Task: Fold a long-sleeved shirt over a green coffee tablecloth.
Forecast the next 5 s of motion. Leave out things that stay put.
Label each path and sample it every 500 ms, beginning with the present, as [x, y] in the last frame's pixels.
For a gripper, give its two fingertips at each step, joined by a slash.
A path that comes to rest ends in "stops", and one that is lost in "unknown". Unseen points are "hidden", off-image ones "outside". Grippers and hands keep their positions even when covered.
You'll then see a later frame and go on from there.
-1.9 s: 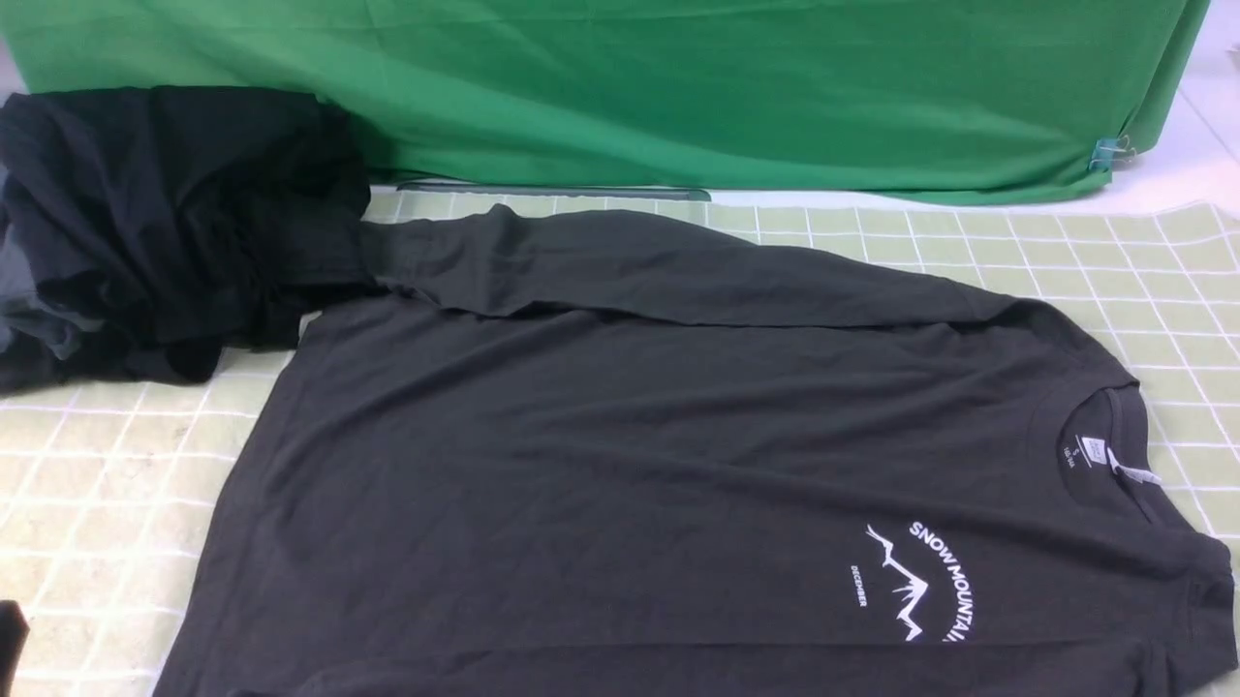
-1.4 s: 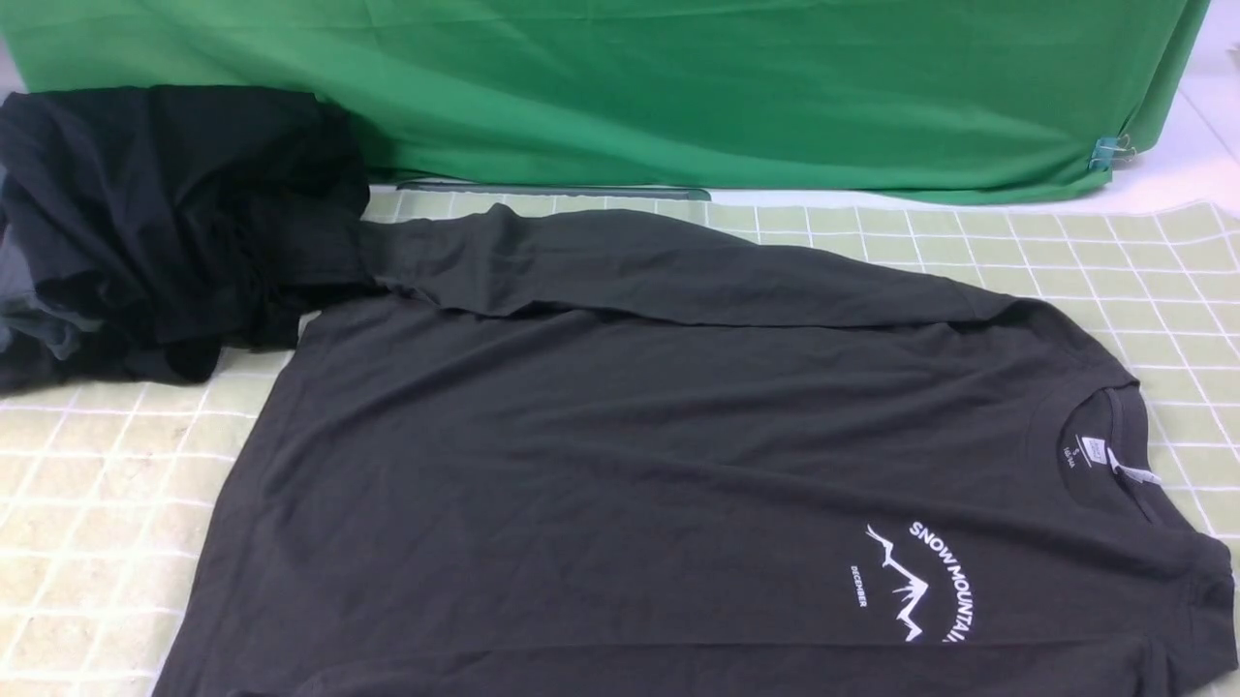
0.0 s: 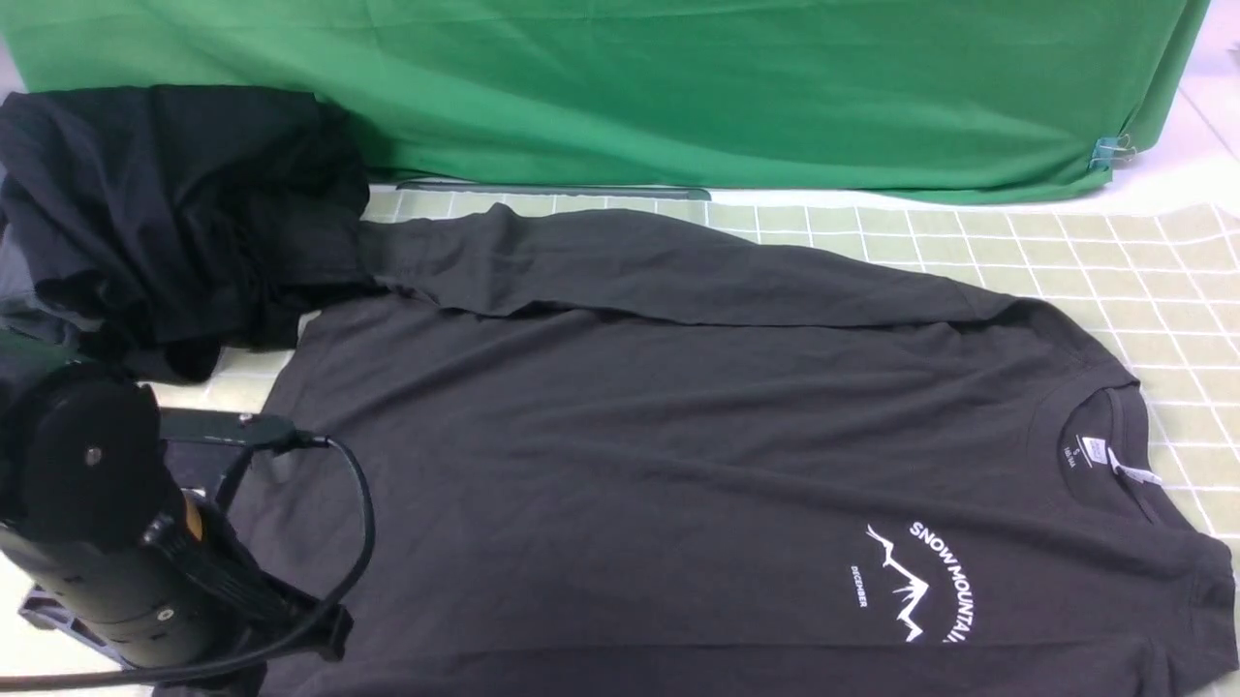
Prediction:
robot's left gripper: [245, 678]/[250, 678] outside outside [322, 401]/[325, 401] [317, 314]/[320, 314] [309, 351]/[313, 350] [312, 346]/[315, 345] [306, 372]/[309, 372] [302, 355]/[305, 355] [306, 342]/[309, 341] [299, 362]/[303, 362]
robot's right gripper: outside [1193, 504]/[1195, 504] [1194, 497]/[1196, 497] [1191, 510]/[1194, 509] [1184, 632]/[1187, 631] outside/[1024, 695] [850, 694]/[895, 659] outside [888, 695]/[923, 673] [872, 691]/[875, 689] outside

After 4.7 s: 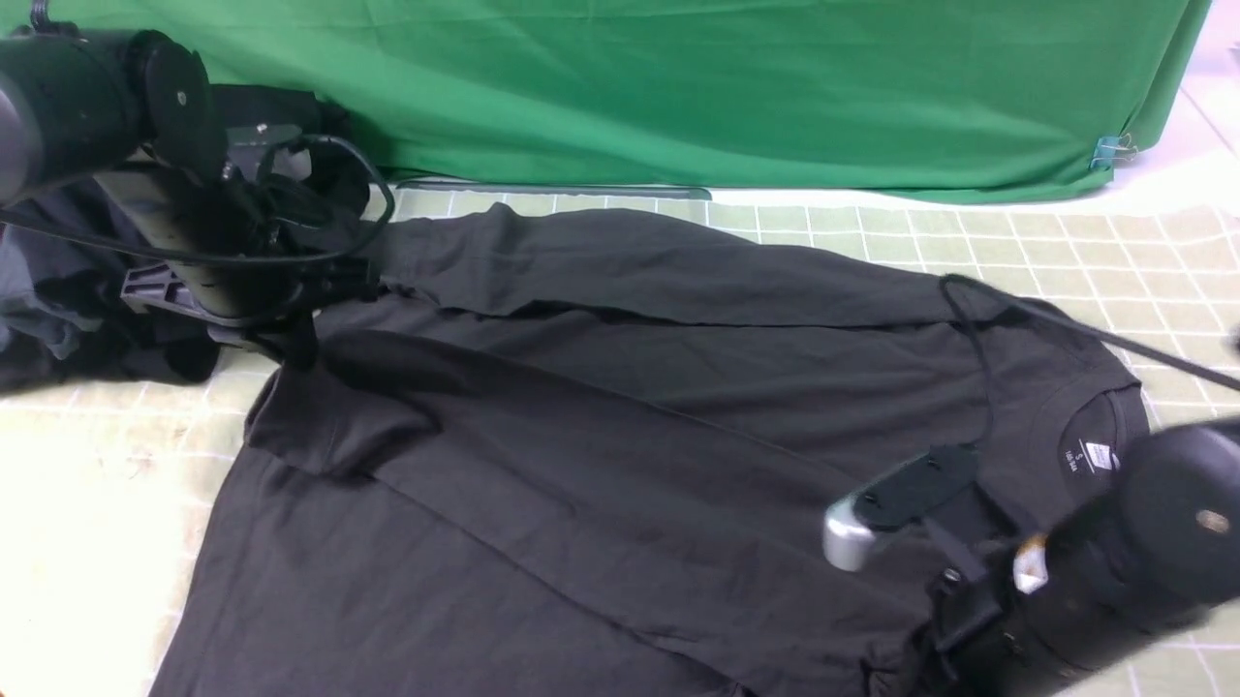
robot's left gripper: [302, 355]/[305, 355] [301, 358]/[304, 358] [301, 356]/[304, 356] [290, 336]/[293, 335] [299, 345]/[302, 345] [300, 345]/[303, 345] [300, 355]/[303, 355] [300, 360]/[310, 361] [317, 302]/[383, 281] [395, 290]/[443, 261] [410, 311]/[431, 298]
robot's right gripper: outside outside/[926, 682] [866, 686]/[874, 682] outside outside outside outside outside outside/[992, 654] [935, 665]/[983, 622] [936, 667]/[984, 624]

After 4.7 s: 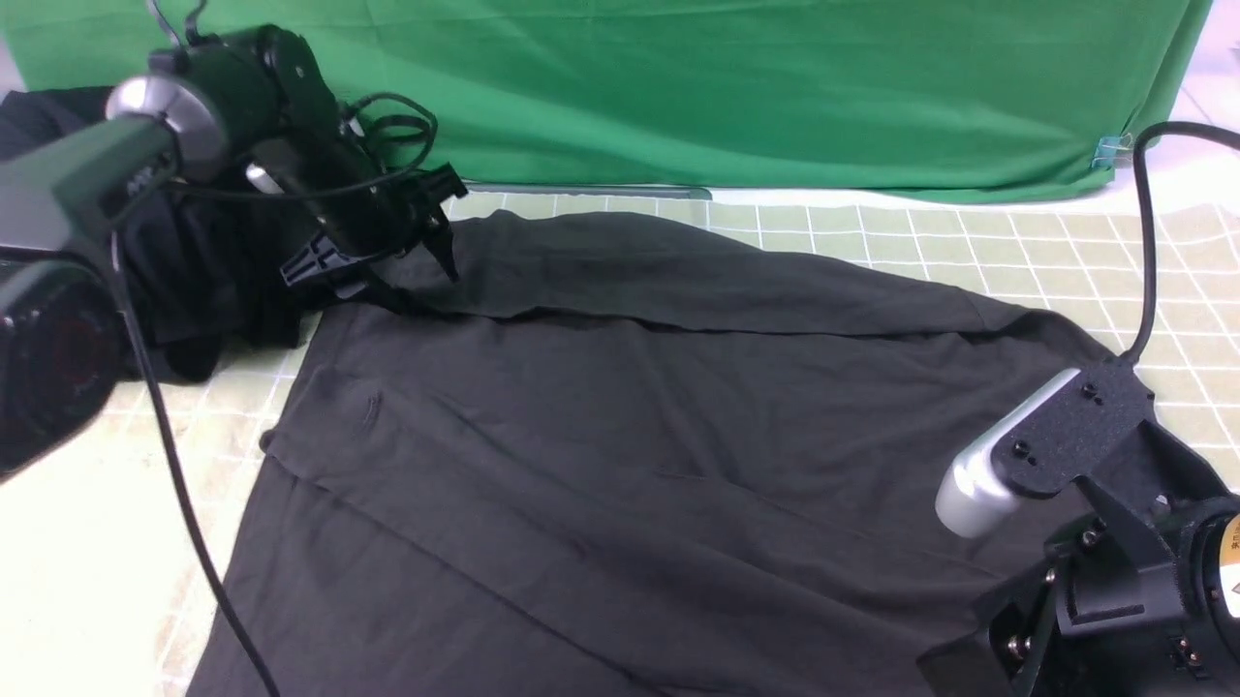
robot's left gripper: [405, 302]/[450, 274] [417, 293]/[418, 292] [445, 180]/[446, 180] [377, 342]/[378, 342] [339, 481]/[353, 479] [224, 547]/[312, 548] [252, 470]/[331, 466] [295, 489]/[303, 488] [245, 493]/[255, 493] [119, 498]/[193, 512] outside

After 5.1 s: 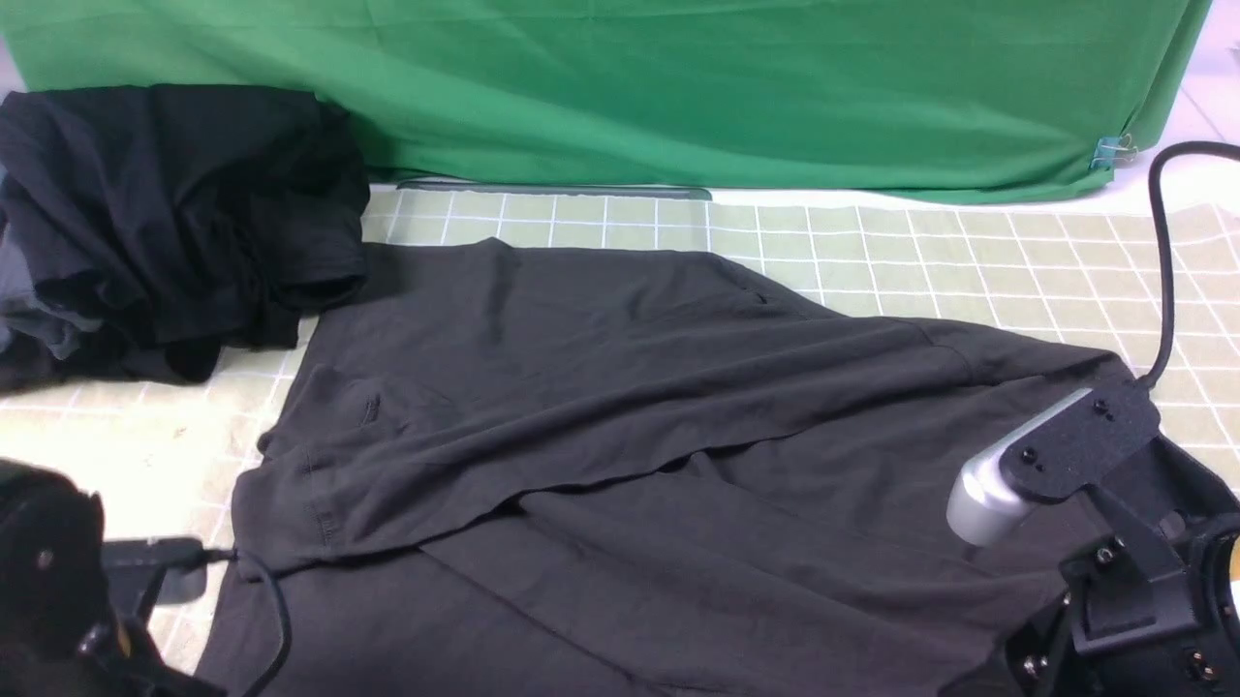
dark long-sleeved shirt: [663, 498] [661, 504] [660, 510] [662, 504] [673, 450] [678, 412] [678, 403] stops
robot's left gripper: outside outside outside outside [158, 310]/[163, 310] [285, 265]/[288, 264] [229, 242]/[270, 238] [486, 239]/[488, 238] [583, 352]/[584, 352] [515, 210]/[516, 210] [492, 333]/[493, 333]
robot's right gripper: [954, 694]/[1005, 656] outside outside outside [924, 461]/[927, 458] [834, 306]/[837, 304] [803, 282]/[845, 256] [926, 226]/[926, 226] [933, 239]/[933, 239] [955, 202]/[956, 202] [1168, 334]/[1194, 332]

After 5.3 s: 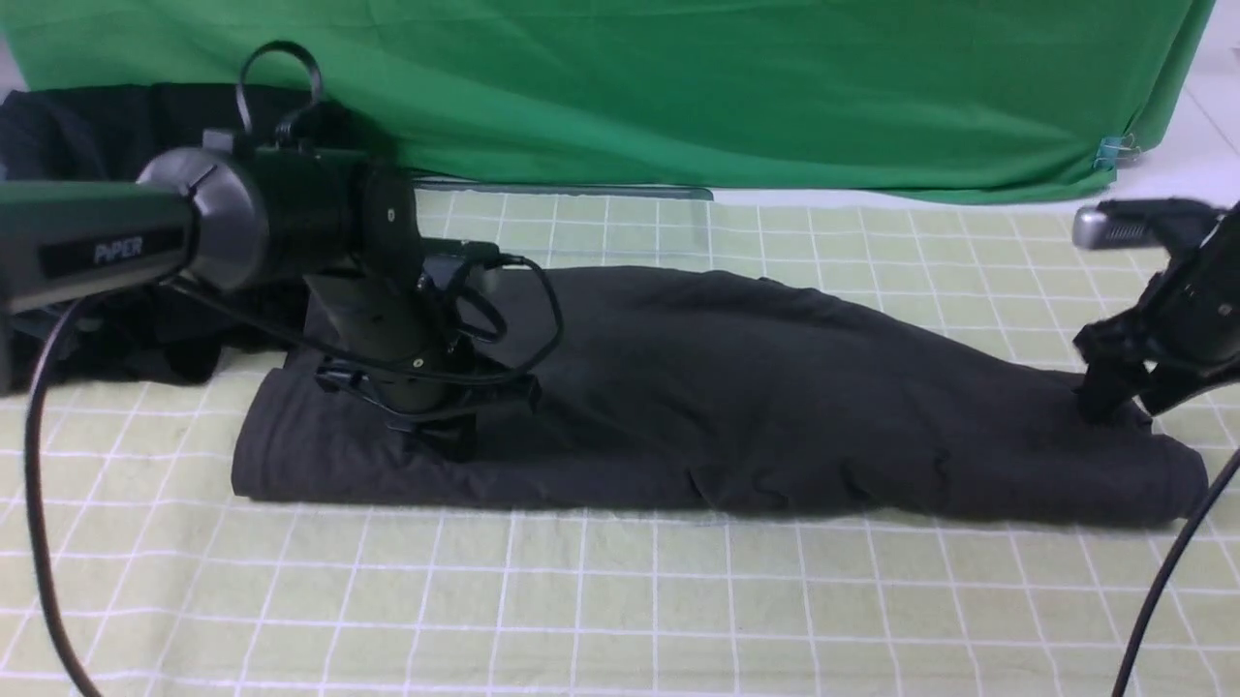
robot's left gripper: [465, 454]/[466, 454] [464, 455]/[465, 455] [465, 455]/[466, 455] [466, 455]/[467, 455] [467, 455]/[467, 455] [468, 455]/[469, 455] [460, 397]/[461, 397] [421, 448]/[422, 448] [431, 451]/[432, 451] [410, 354]/[411, 354] [379, 333]/[379, 333]
robot's right gripper: [1087, 409]/[1141, 407] [1104, 404]/[1108, 404] [1149, 392]/[1190, 388] [1081, 376]/[1128, 370] [1101, 388]/[1102, 388] [1112, 346]/[1120, 344] [1185, 321]/[1227, 319] [1145, 436]/[1213, 451] [1211, 481]/[1229, 483] [1195, 374]/outside [1139, 453]/[1220, 467]

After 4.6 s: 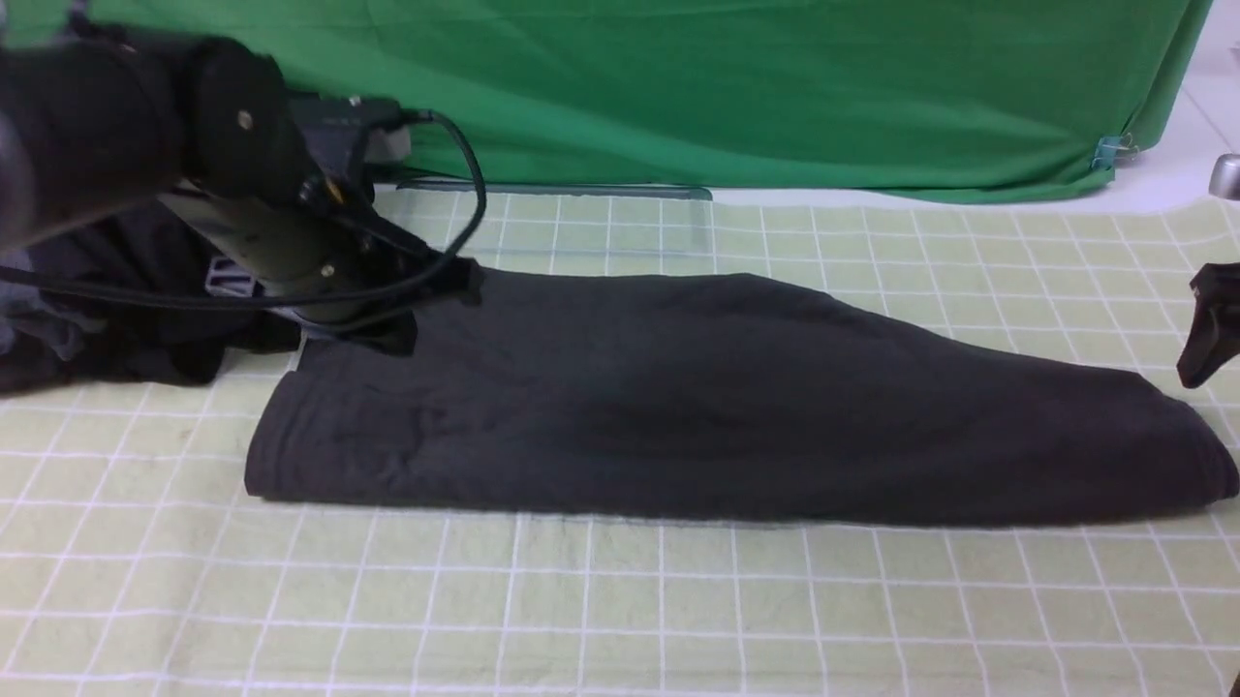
dark long-sleeved shirt: [692, 405] [692, 405] [722, 401] [779, 394] [663, 395] [637, 401] stops
robot's left gripper: [402, 339]/[403, 339] [378, 334]/[379, 334] [328, 344]/[329, 344] [238, 309]/[240, 309] [143, 301]/[144, 301] [163, 298]/[164, 298] [300, 265]/[301, 265] [543, 362]/[544, 362] [414, 445]/[415, 445] [415, 375]/[415, 375] [398, 441]/[399, 441]
robot's right gripper: [1191, 376]/outside [1138, 455]/[1208, 465] outside [1147, 218]/[1152, 218] [613, 236]/[616, 235] [409, 364]/[446, 361] [662, 107]/[668, 105] [794, 307]/[794, 307] [776, 471]/[777, 470] [807, 486]/[808, 486] [829, 428]/[830, 427]

